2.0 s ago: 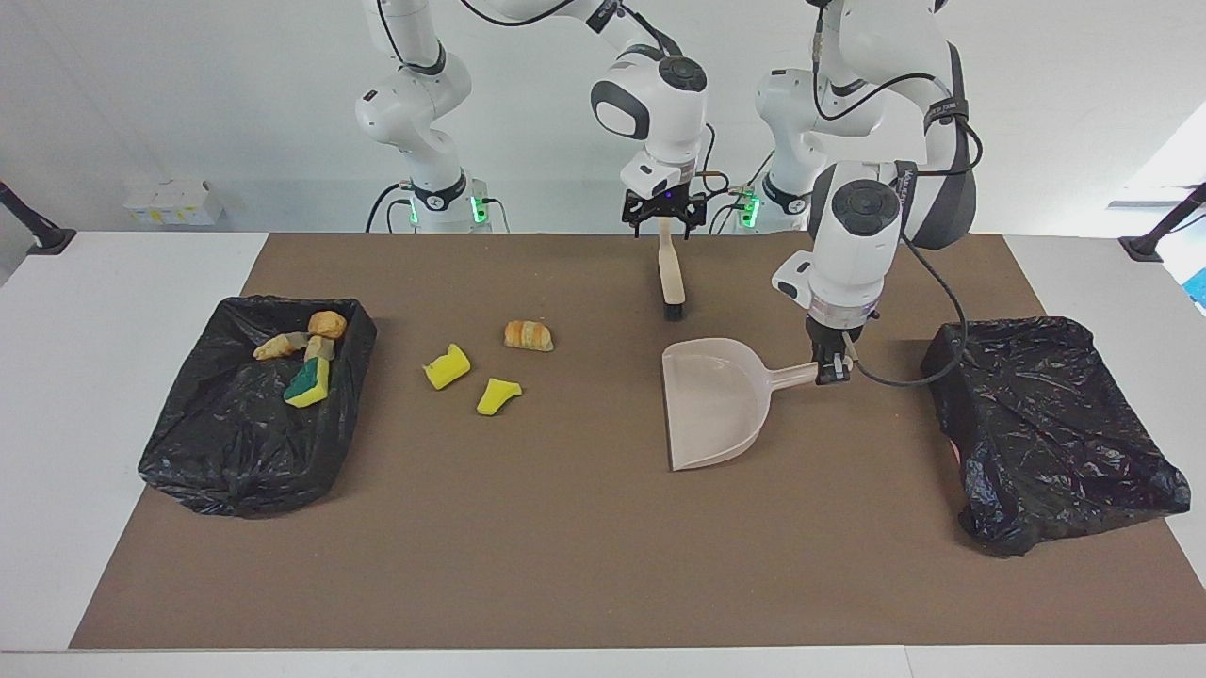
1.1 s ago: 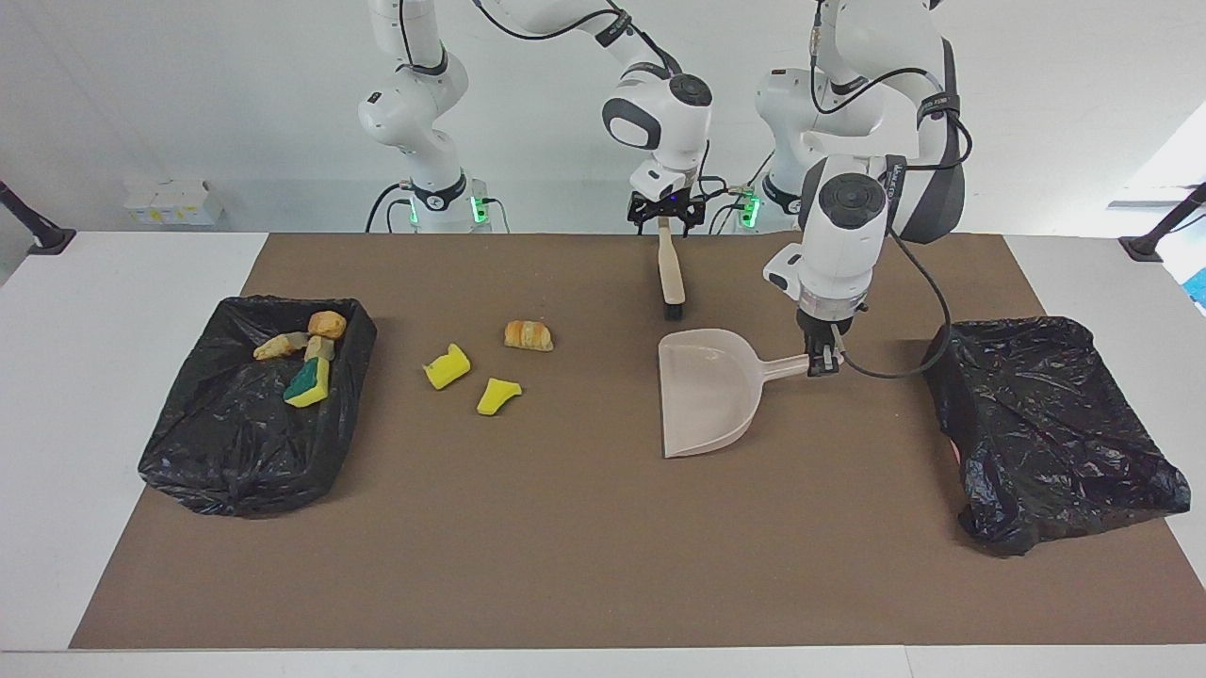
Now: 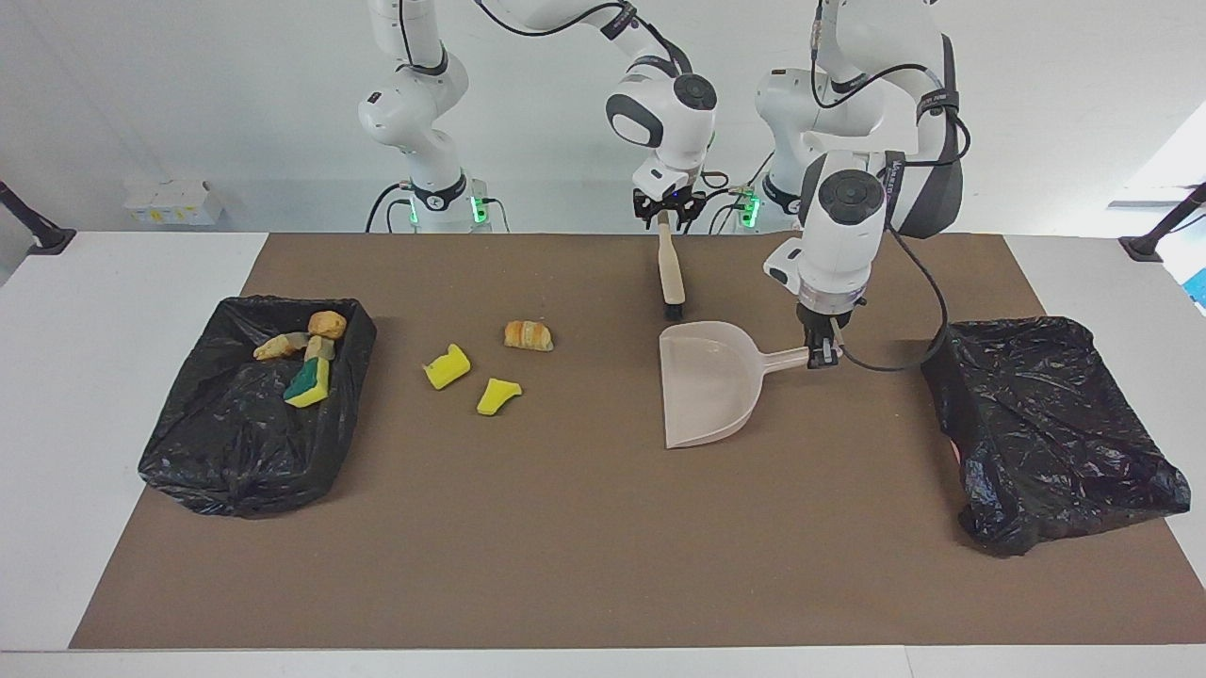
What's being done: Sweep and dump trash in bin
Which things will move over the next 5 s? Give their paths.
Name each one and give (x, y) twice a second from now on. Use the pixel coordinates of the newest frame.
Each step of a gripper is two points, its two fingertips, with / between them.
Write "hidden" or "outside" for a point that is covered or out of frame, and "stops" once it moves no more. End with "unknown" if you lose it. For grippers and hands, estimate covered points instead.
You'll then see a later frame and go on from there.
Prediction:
beige hand brush with black bristles: (671, 273) (671, 273) (653, 277) (518, 327) (448, 345) (421, 346) (411, 347) (467, 343) (515, 335) (606, 325) (668, 321)
yellow sponge piece: (447, 367) (447, 367) (447, 367) (447, 367) (446, 367) (442, 366) (446, 362) (487, 349) (536, 345) (630, 338) (691, 334)
golden bread piece: (528, 335) (528, 335) (528, 335) (528, 335) (528, 335) (528, 335) (528, 335) (541, 333) (569, 327) (620, 304) (631, 301)
robot's right gripper: (649, 227)/(676, 228) (653, 226)/(664, 227) (628, 239)/(641, 242) (527, 274)/(540, 279) (449, 290)/(462, 295) (411, 297)/(424, 298) (410, 294)/(424, 294) (463, 293)/(476, 293) (534, 285)/(546, 287) (616, 278)/(628, 280) (672, 269)/(684, 269)

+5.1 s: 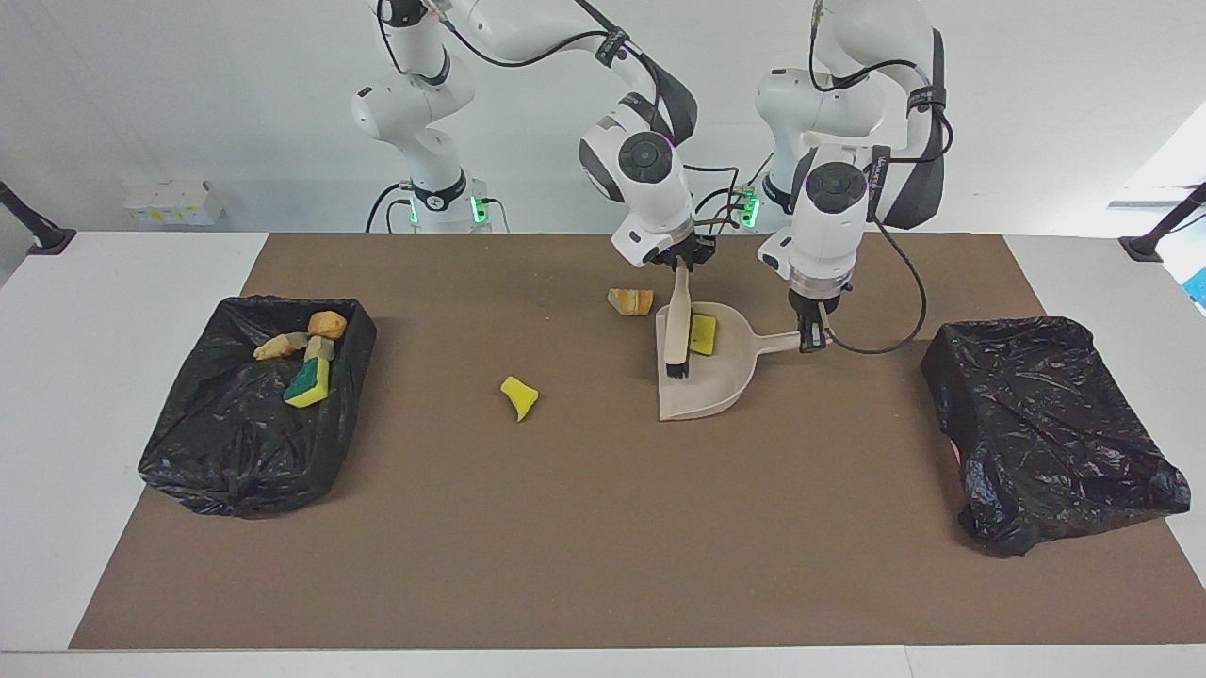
beige hand brush with black bristles: (678, 320) (656, 303) (623, 281) (616, 256) (630, 277) (698, 287) (693, 285) (606, 303) (514, 338) (482, 359) (513, 365)
pale pink dustpan: (710, 358) (719, 354) (734, 350) (738, 334) (733, 332) (733, 331) (728, 345) (704, 365) (691, 379) stops
yellow sponge piece: (701, 333) (708, 331) (719, 326) (723, 312) (718, 309) (737, 312) (729, 324) (706, 342) (693, 354) stops
yellow sponge piece: (518, 395) (518, 395) (518, 395) (518, 395) (518, 395) (518, 395) (518, 395) (518, 395) (518, 395) (518, 395) (545, 389)
golden bread piece: (631, 301) (631, 301) (631, 301) (631, 301) (645, 308) (715, 324) (712, 343) (689, 361) (676, 372) stops
robot's left gripper: (804, 336)/(806, 351) (807, 337)/(809, 351) (834, 319)/(838, 334) (826, 307)/(829, 321) (822, 307)/(826, 321) (822, 308)/(826, 322) (814, 317)/(819, 330) (793, 333)/(799, 346) (778, 348)/(784, 361) stops
robot's right gripper: (676, 269)/(689, 269) (644, 238)/(658, 239) (630, 211)/(642, 215) (637, 213)/(647, 218) (653, 241)/(665, 244) (703, 241)/(715, 241) (697, 231)/(710, 230) (605, 242)/(619, 242) (503, 276)/(517, 276) (441, 312)/(455, 310) (500, 312)/(513, 310)

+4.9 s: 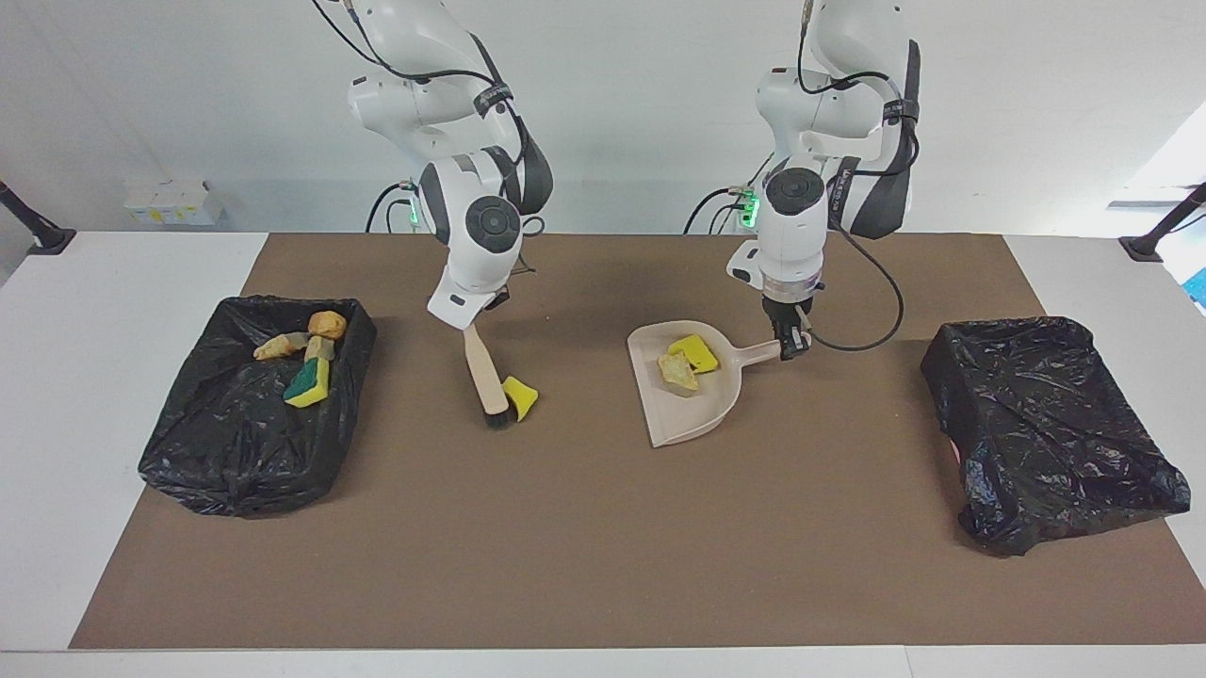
beige hand brush with black bristles: (484, 371) (597, 347) (637, 339) (607, 337) (598, 337) (626, 330) (651, 321) (657, 314) (646, 305) (642, 297) (648, 294)
pale pink dustpan: (692, 377) (693, 375) (693, 375) (693, 369) (695, 367) (695, 367) (699, 368) (705, 370) (722, 373) (766, 367) (824, 349)
yellow sponge piece: (693, 352) (695, 350) (699, 348) (699, 345) (701, 345) (701, 345) (705, 346) (712, 348) (729, 351) (772, 344) (829, 325)
yellow sponge piece: (518, 395) (624, 371) (660, 367) (642, 371) (632, 375) (652, 365) (669, 371) (675, 383) (691, 383) (735, 377) (792, 361)
golden bread piece: (678, 371) (680, 369) (695, 371) (692, 367) (692, 367) (695, 368) (701, 370) (707, 373) (726, 376) (772, 371) (832, 352)
robot's left gripper: (781, 344)/(787, 357) (781, 343)/(788, 356) (781, 341)/(787, 354) (783, 341)/(788, 355) (785, 343)/(789, 357) (785, 343)/(789, 357) (785, 343)/(789, 357) (796, 348)/(800, 362) (812, 355)/(816, 369) (870, 344)/(876, 359) (934, 320)/(943, 334)
robot's right gripper: (476, 318)/(489, 316) (570, 298)/(583, 296) (621, 291)/(634, 289) (593, 286)/(605, 285) (579, 285)/(592, 283) (627, 279)/(639, 277) (653, 269)/(666, 268) (661, 263)/(674, 262) (627, 257)/(640, 256) stops

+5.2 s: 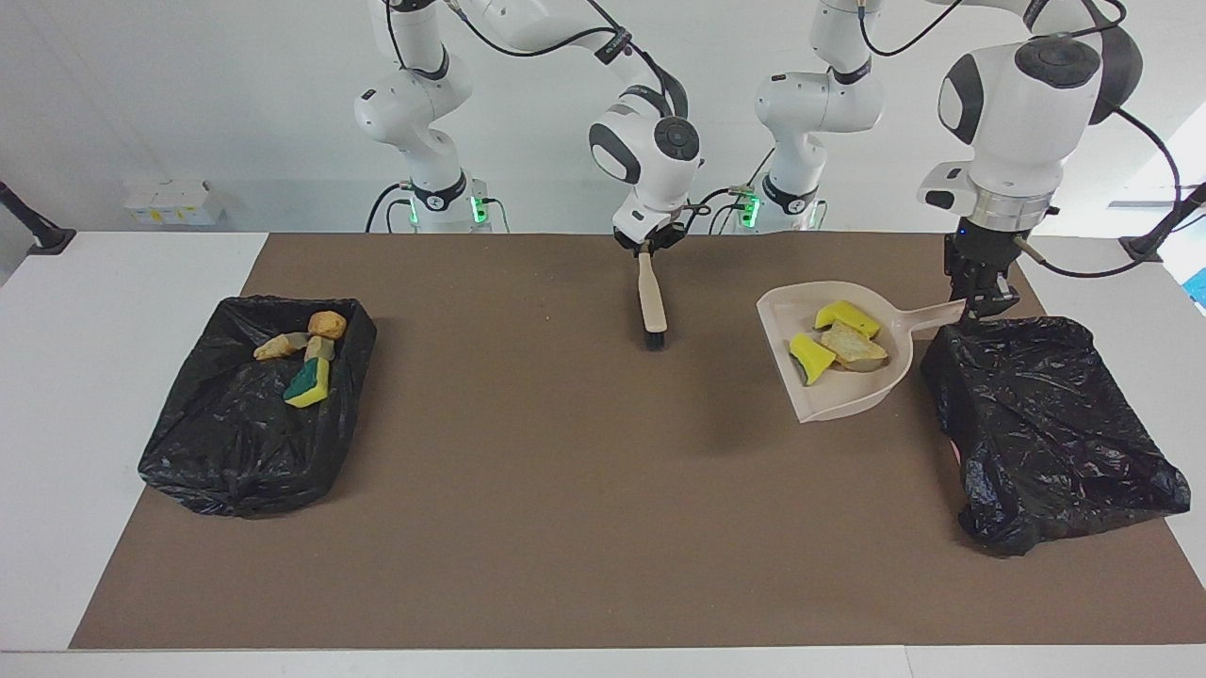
pale pink dustpan: (842, 343) (933, 319) (1027, 315) (1084, 348) (1128, 357) (1168, 337) (1177, 331) (1183, 322) (1174, 314) (1150, 313) (1115, 345)
yellow sponge piece: (848, 318) (931, 292) (1025, 288) (1084, 318) (1115, 325) (1126, 322) (1123, 324) (1112, 321) (1093, 317) (1058, 315) (1006, 358)
yellow sponge piece: (810, 356) (905, 334) (997, 324) (1051, 360) (1078, 376) (1056, 396) stops
golden bread piece: (852, 347) (948, 321) (1042, 317) (1096, 349) (1123, 357) (1082, 365) (1077, 370) (1074, 371) (1074, 371) (1074, 371) hidden
robot's left gripper: (957, 309)/(967, 324) (1039, 277)/(1055, 291) (1140, 274)/(1157, 289) outside outside outside outside outside outside outside outside
robot's right gripper: (636, 255)/(648, 254) (628, 246)/(665, 246) (603, 235)/(652, 234) (550, 230)/(605, 221) (465, 249)/(524, 230) (381, 265)/(445, 248) (292, 280)/(362, 273) (270, 273)/(339, 272) (269, 255)/(340, 254) (275, 255)/(345, 254) (279, 254)/(348, 255)

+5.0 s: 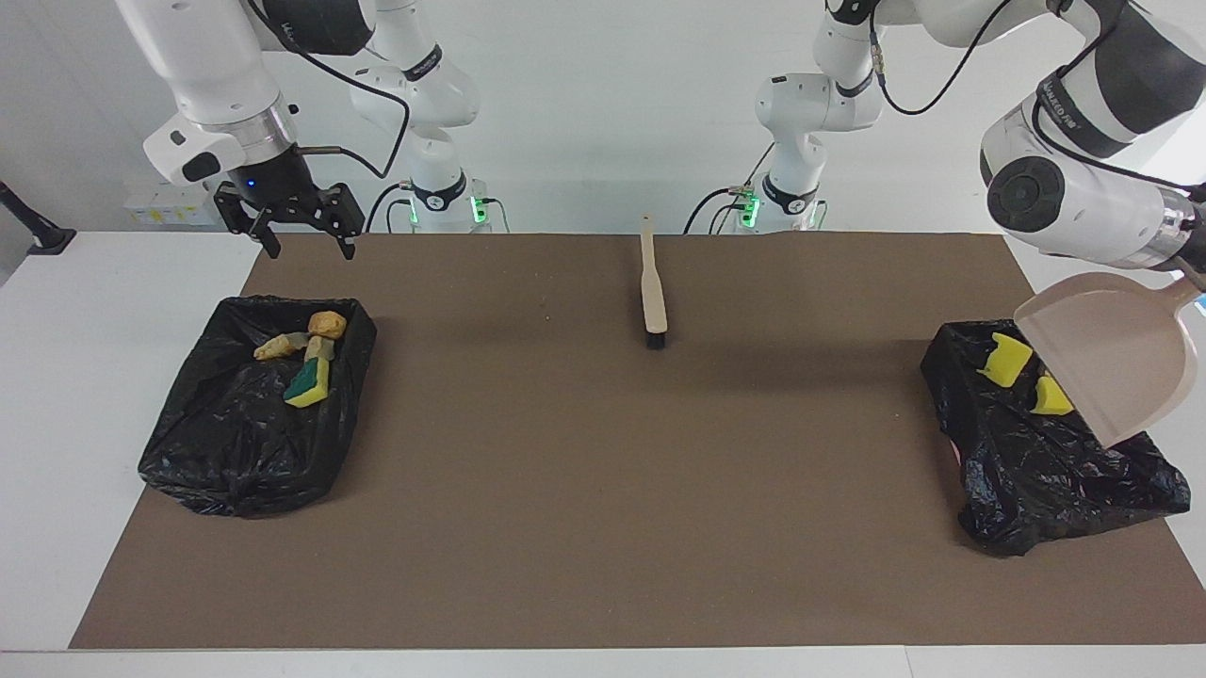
pale pink dustpan: (1114, 347) (1114, 354) (1067, 366) (958, 399) (884, 426) (834, 441) (781, 458) (736, 475) (699, 486) (684, 486) (673, 488)
robot's left gripper: outside outside (1154, 274)/(1172, 292) (1044, 310)/(1063, 324) (937, 328)/(958, 340) (847, 330)/(869, 336) (769, 352)/(790, 355) (716, 367)/(736, 368) (688, 377)/(707, 378) (677, 381)/(696, 383) (667, 388)/(688, 390)

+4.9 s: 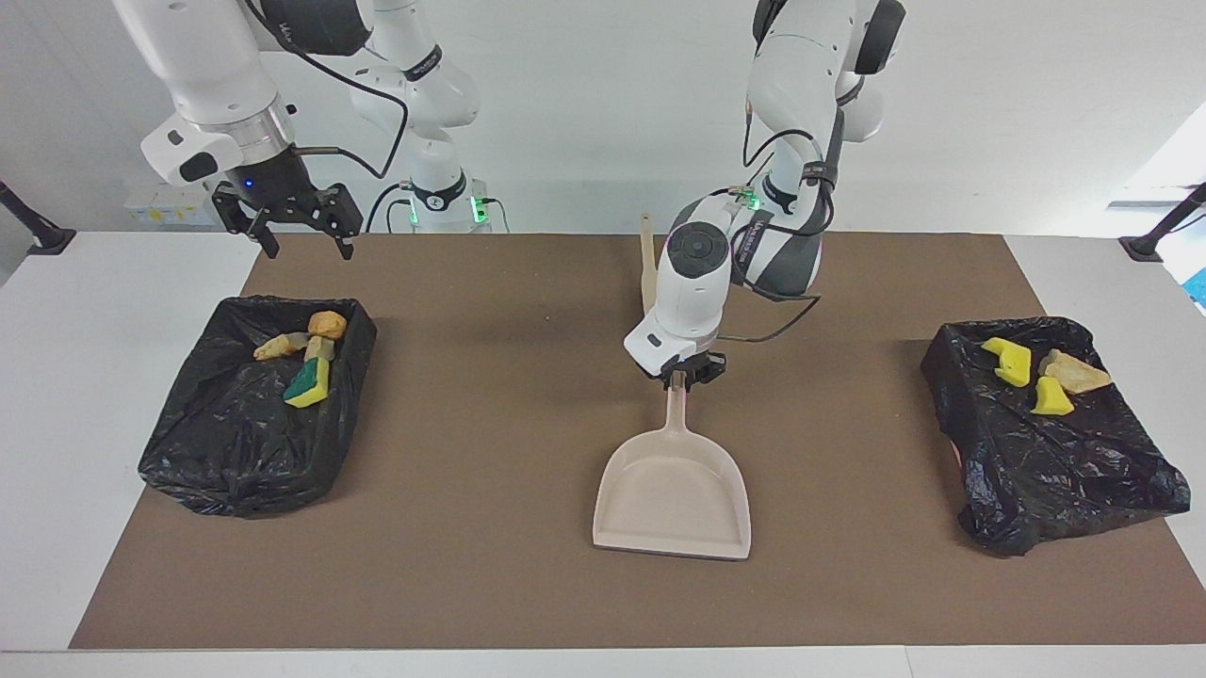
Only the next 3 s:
robot's left gripper: (668, 387)/(686, 389) (669, 383)/(725, 385) (798, 359)/(860, 356) (929, 262)/(1000, 263) (963, 248)/(1036, 251) (947, 227)/(1016, 232) (947, 224)/(1016, 229)

